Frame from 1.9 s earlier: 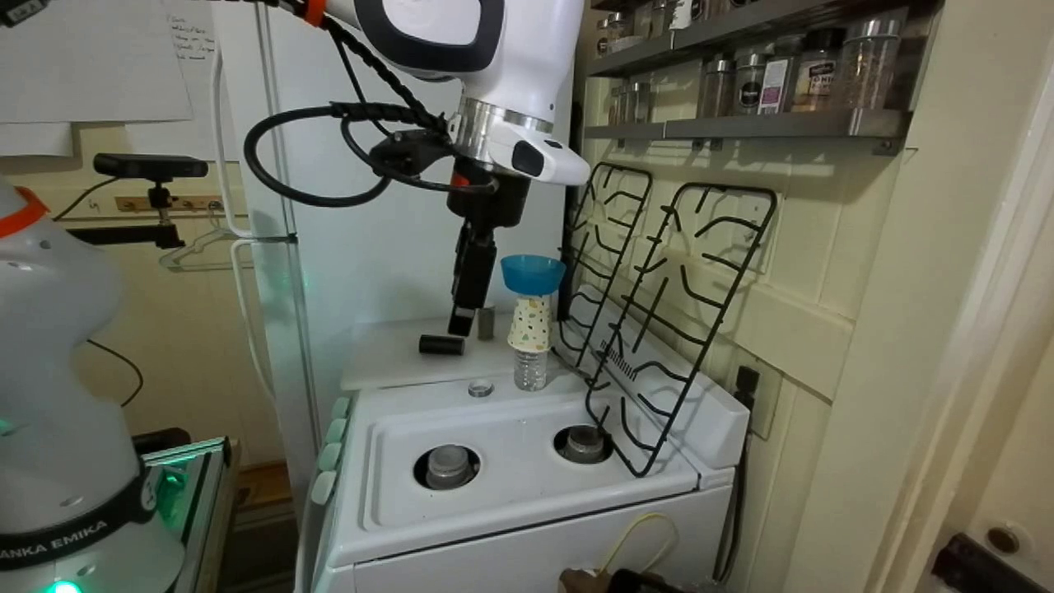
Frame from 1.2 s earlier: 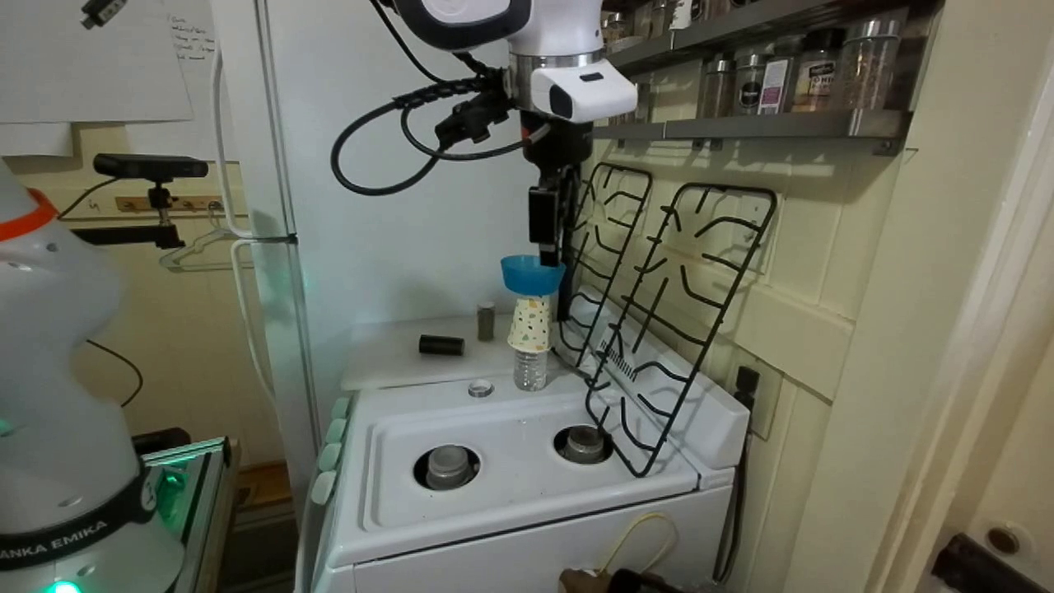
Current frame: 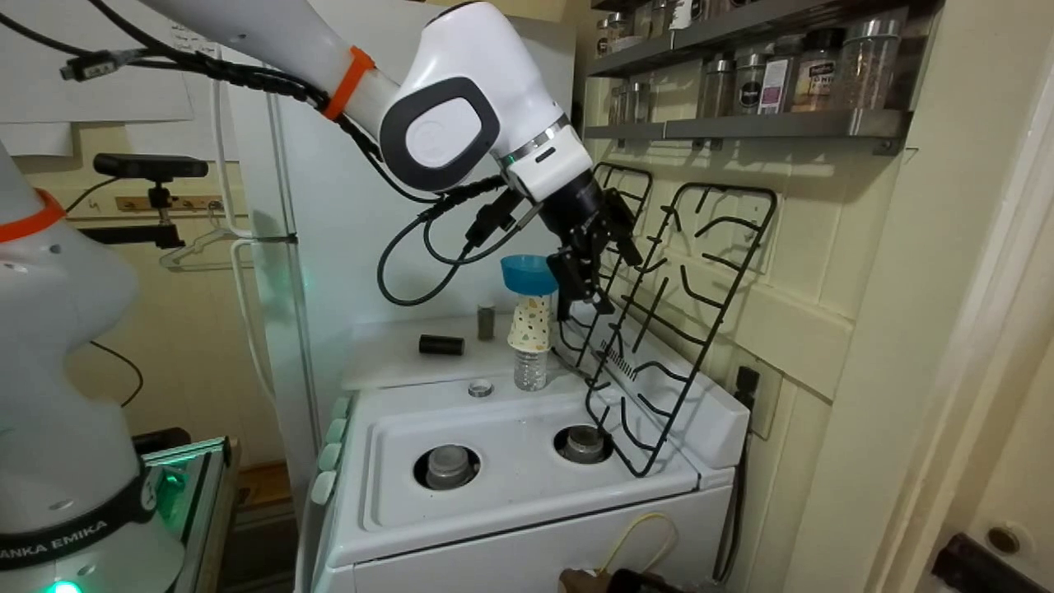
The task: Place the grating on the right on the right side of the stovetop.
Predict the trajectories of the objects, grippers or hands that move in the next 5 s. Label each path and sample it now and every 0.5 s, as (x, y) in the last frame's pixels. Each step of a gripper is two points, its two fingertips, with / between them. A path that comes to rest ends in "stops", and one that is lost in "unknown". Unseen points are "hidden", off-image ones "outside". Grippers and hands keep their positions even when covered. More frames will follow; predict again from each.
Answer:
black metal stove grate: (669, 313) (669, 313) (669, 313) (669, 313) (669, 313) (668, 312) (666, 309) (664, 307) (665, 306) (664, 300) (641, 310)
gripper: (609, 312)/(634, 267) (616, 338)/(633, 298) (639, 320)/(647, 284) (636, 331)/(641, 297) (647, 326)/(650, 292) (651, 335)/(653, 304) (658, 329)/(659, 315) (656, 326)/(656, 316) (657, 329)/(659, 320) (653, 322)/(656, 313) (630, 331)/(634, 321)

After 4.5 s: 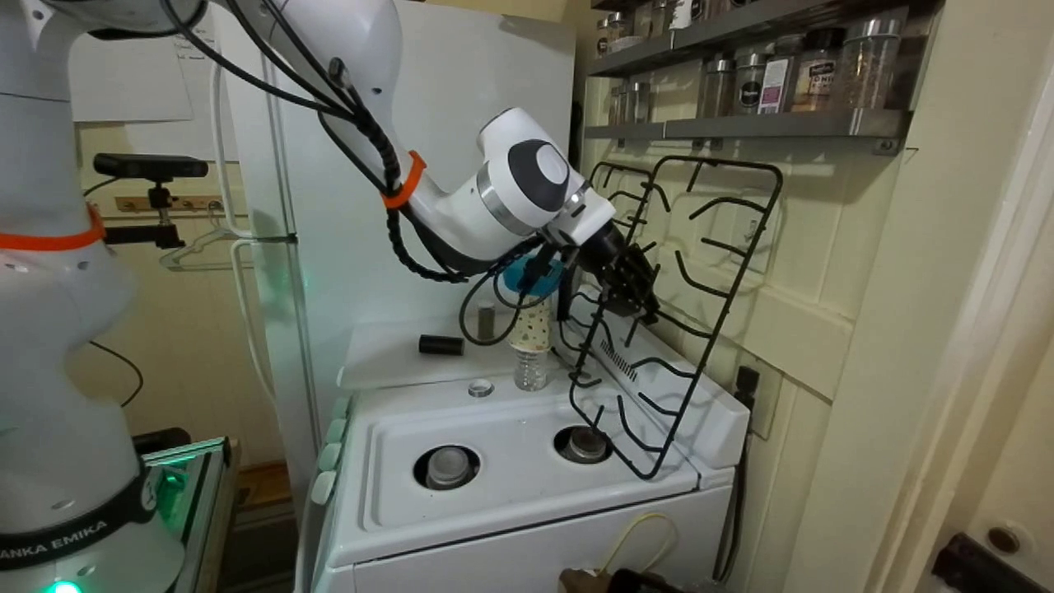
black metal stove grate: (664, 300) (639, 311) (590, 326) (538, 342) (494, 356) (493, 356) (493, 356) (500, 353) (510, 348) (520, 344) (489, 356)
gripper: (653, 322)/(655, 312) (628, 331)/(632, 322) (590, 349)/(596, 339) (528, 361)/(533, 352) (496, 358)/(501, 348) (487, 380)/(492, 369) (485, 379)/(490, 367) (489, 373)/(493, 361) (495, 366)/(501, 352) (502, 369)/(510, 354) (486, 369)/(494, 358)

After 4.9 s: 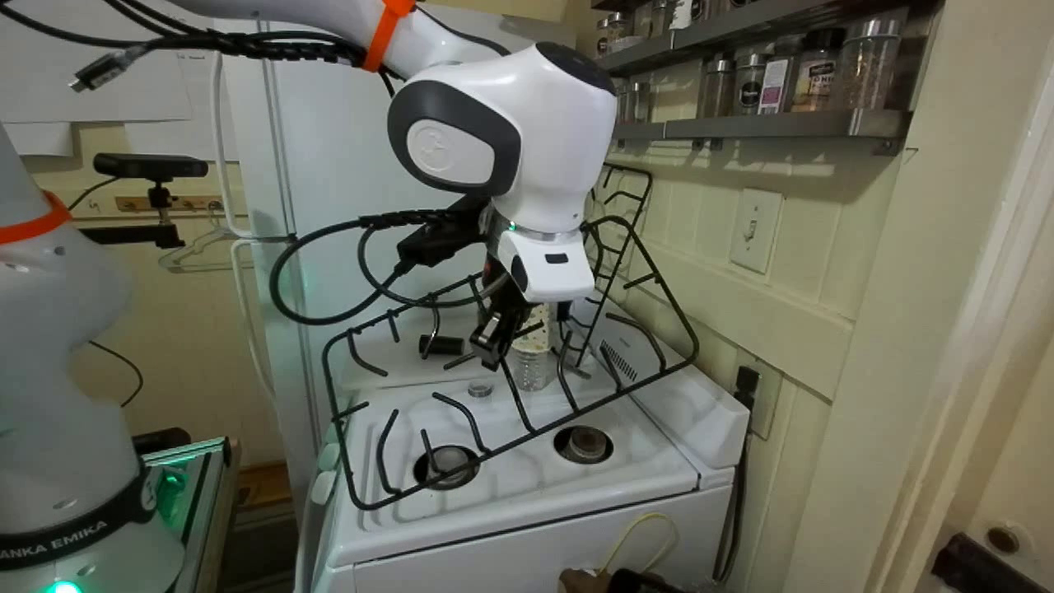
black metal stove grate: (496, 354) (451, 368) (440, 407) (445, 420) (453, 426) (472, 430) (482, 435) (479, 438) (485, 444) (492, 451) (495, 455)
gripper: (489, 369)/(497, 358) (447, 372)/(456, 365) (441, 410)/(451, 405) (455, 418)/(464, 413) (451, 430)/(459, 426) (477, 427)/(485, 424) (492, 436)/(498, 434) (478, 435)/(485, 434) (473, 442)/(481, 442) (488, 451)/(495, 450) (491, 453)/(499, 451)

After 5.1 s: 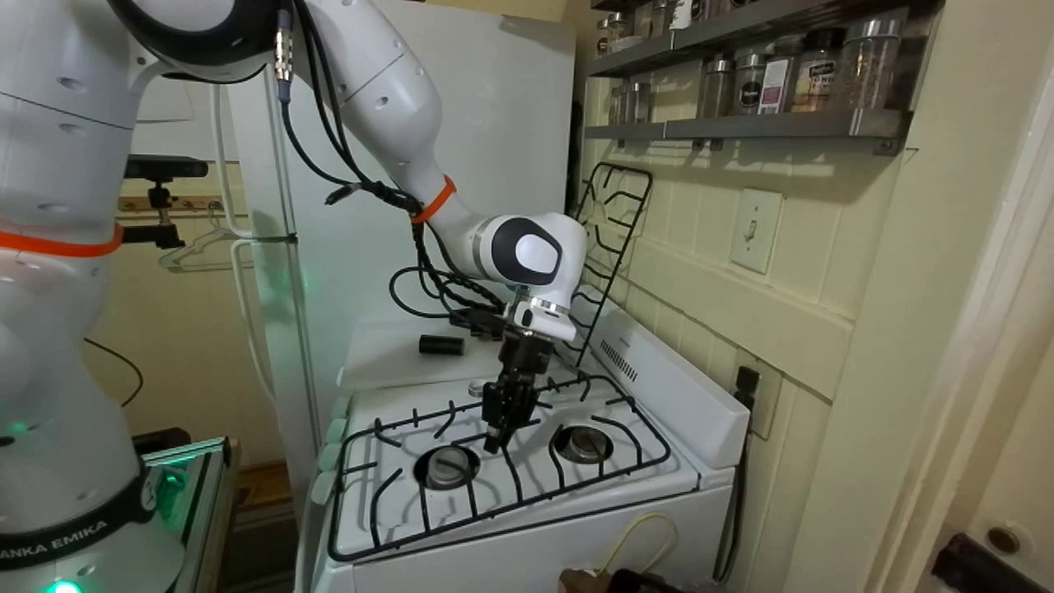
black metal stove grate: (494, 455) (504, 452) (527, 445) (529, 440) (523, 434) (517, 431) (514, 437) (512, 443) (512, 447) stops
gripper: (492, 452)/(499, 451) (502, 452)/(510, 450) (522, 445)/(530, 443) (526, 439)/(534, 437) (519, 432)/(526, 430) (514, 428)/(520, 425) (512, 435)/(518, 432) (509, 442)/(516, 439) (505, 442)/(519, 437) (503, 427)/(529, 421) (486, 401)/(515, 400)

